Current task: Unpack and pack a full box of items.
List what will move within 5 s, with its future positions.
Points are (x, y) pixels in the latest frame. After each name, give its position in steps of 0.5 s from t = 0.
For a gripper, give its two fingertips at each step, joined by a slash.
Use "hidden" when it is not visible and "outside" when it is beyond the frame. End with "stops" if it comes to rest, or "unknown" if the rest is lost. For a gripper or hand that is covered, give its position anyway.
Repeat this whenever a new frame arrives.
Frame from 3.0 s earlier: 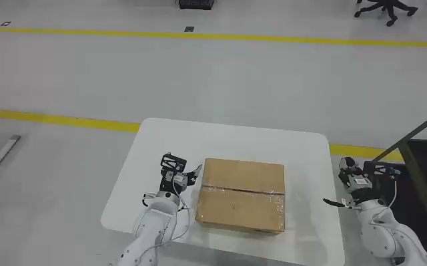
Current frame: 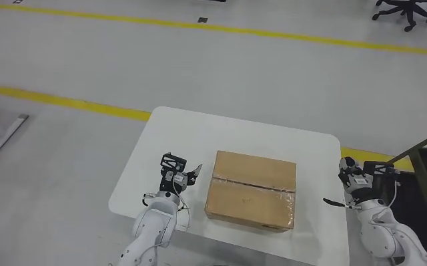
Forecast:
brown cardboard box: (252, 192) (253, 189) (255, 187) (255, 187) (231, 186) (228, 185) stops
clear packing tape strip: (253, 186) (255, 184) (256, 182) (256, 182) (232, 181) (229, 180) stops
robot's left gripper: (166, 154)/(203, 167) (166, 154)/(203, 167) (166, 154)/(203, 167) (166, 154)/(203, 167) (166, 154)/(203, 167) (166, 154)/(203, 167) (166, 154)/(203, 167) (187, 148)/(224, 168) (203, 150)/(238, 175) (226, 152)/(257, 184) (248, 164)/(273, 200)
robot's right gripper: (341, 158)/(341, 158) (341, 158)/(341, 158) (326, 181)/(326, 181) (297, 179)/(297, 179) (271, 180)/(271, 180) (290, 163)/(291, 163) (303, 160)/(303, 160) (303, 160)/(303, 160) (301, 162)/(302, 162) (310, 162)/(310, 162) (316, 164)/(317, 164)

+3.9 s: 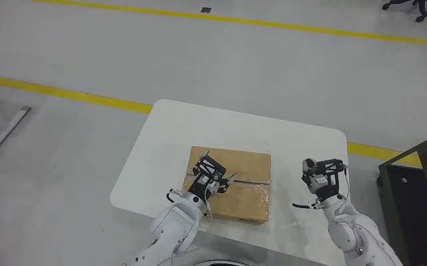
clear packing tape strip: (228, 180) (228, 180) (228, 180) (227, 179) (227, 179) (226, 179) (225, 179) (225, 179) (224, 178) (217, 177) (209, 176)
robot's left gripper: (203, 150)/(238, 175) (214, 151)/(247, 179) (248, 164)/(273, 199) (247, 164)/(272, 200) (250, 169)/(273, 204) (245, 166)/(270, 199) (243, 164)/(268, 197) (244, 166)/(262, 192) (248, 170)/(256, 181) (245, 173)/(245, 173) (215, 161)/(215, 161)
robot's right gripper: (302, 161)/(302, 161) (308, 162)/(309, 162) (316, 164)/(316, 164) (317, 167)/(317, 167) (316, 168)/(316, 168) (315, 168)/(315, 168) (313, 167)/(314, 167) (313, 167)/(314, 167) (311, 166)/(312, 166) (307, 164)/(308, 164) (291, 164)/(291, 164)

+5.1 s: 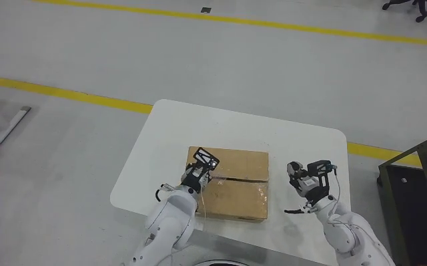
brown cardboard box: (225, 184) (225, 184) (225, 184) (225, 184) (226, 184) (228, 185) (228, 185) (228, 183) (229, 180) (232, 181) (237, 183)
clear packing tape strip: (204, 174) (184, 173) (161, 170) (145, 169) hidden hidden hidden hidden hidden hidden hidden
robot's left gripper: (205, 159)/(206, 160) (161, 163)/(162, 163) (127, 158)/(127, 158) (115, 153)/(116, 153) (82, 153)/(125, 157) (121, 150)/(164, 163) (207, 149)/(235, 179) (220, 151)/(234, 182) (219, 148)/(230, 175) (230, 161)/(231, 161) (245, 161)/(246, 162)
robot's right gripper: (286, 165)/(287, 165) (267, 170)/(267, 170) (261, 173)/(261, 173) (258, 172)/(259, 172) (259, 171)/(259, 171) (275, 157)/(275, 157) (300, 151)/(301, 151) (305, 156)/(305, 156) (303, 158)/(303, 158) (302, 160)/(302, 160) (310, 158)/(311, 158)

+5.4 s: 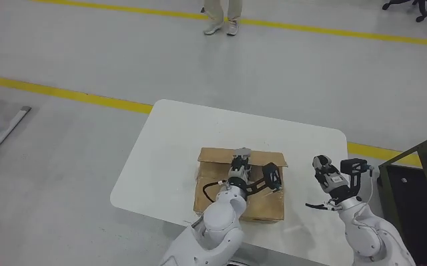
robot's left gripper: (243, 146)/(248, 165) (243, 120)/(252, 150) (241, 100)/(250, 130) (238, 97)/(248, 126) (236, 93)/(245, 122) (238, 99)/(245, 128) (237, 96)/(248, 125) (223, 108)/(239, 139) (219, 143)/(242, 175) (222, 157)/(246, 192) (222, 157)/(247, 192)
robot's right gripper: (313, 157)/(313, 157) (306, 166)/(307, 166) (292, 172)/(293, 172) (283, 180)/(283, 180) (277, 191)/(277, 191) (273, 194)/(273, 194) (301, 167)/(301, 167) (301, 159)/(301, 159) (288, 148)/(288, 148) (271, 141)/(271, 141) (285, 134)/(285, 134)

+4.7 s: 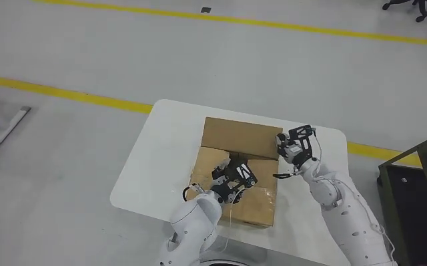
robot's left gripper: (222, 157)/(246, 192) (227, 159)/(251, 194) (210, 146)/(239, 178) (185, 152)/(217, 180) (185, 152)/(217, 180) (185, 152)/(217, 180) (185, 152)/(217, 180) (185, 152)/(217, 180) (185, 152)/(217, 180) (182, 148)/(216, 174) (185, 144)/(219, 173)
robot's right gripper: (274, 138)/(274, 138) (297, 139)/(297, 139) (310, 163)/(310, 163) (305, 175)/(305, 175) (291, 183)/(291, 183) (278, 206)/(291, 185) (273, 203)/(283, 184) (271, 194)/(276, 184) (269, 202)/(273, 190) (260, 204)/(261, 199) (263, 233)/(263, 202)

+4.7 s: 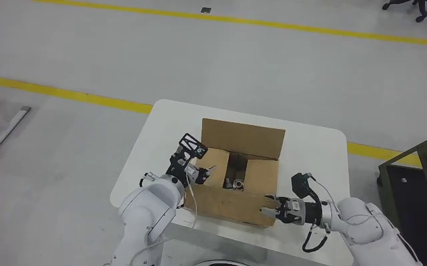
robot's left gripper: (181, 143)/(216, 170) (189, 147)/(221, 179) (195, 153)/(223, 188) (205, 167)/(229, 205) (208, 173)/(228, 214) (204, 176)/(222, 219) (194, 168)/(215, 210) (193, 166)/(217, 205) (195, 164)/(222, 202) (200, 158)/(230, 193) (209, 159)/(236, 192)
robot's right gripper: (260, 213)/(261, 203) (267, 240)/(266, 203) (265, 245)/(263, 217) (272, 249)/(268, 211) (296, 214)/(291, 189) (262, 221)/(262, 221) (254, 239)/(254, 239) (254, 225)/(254, 225) (304, 174)/(304, 174) (299, 180)/(299, 180) (304, 182)/(304, 182)

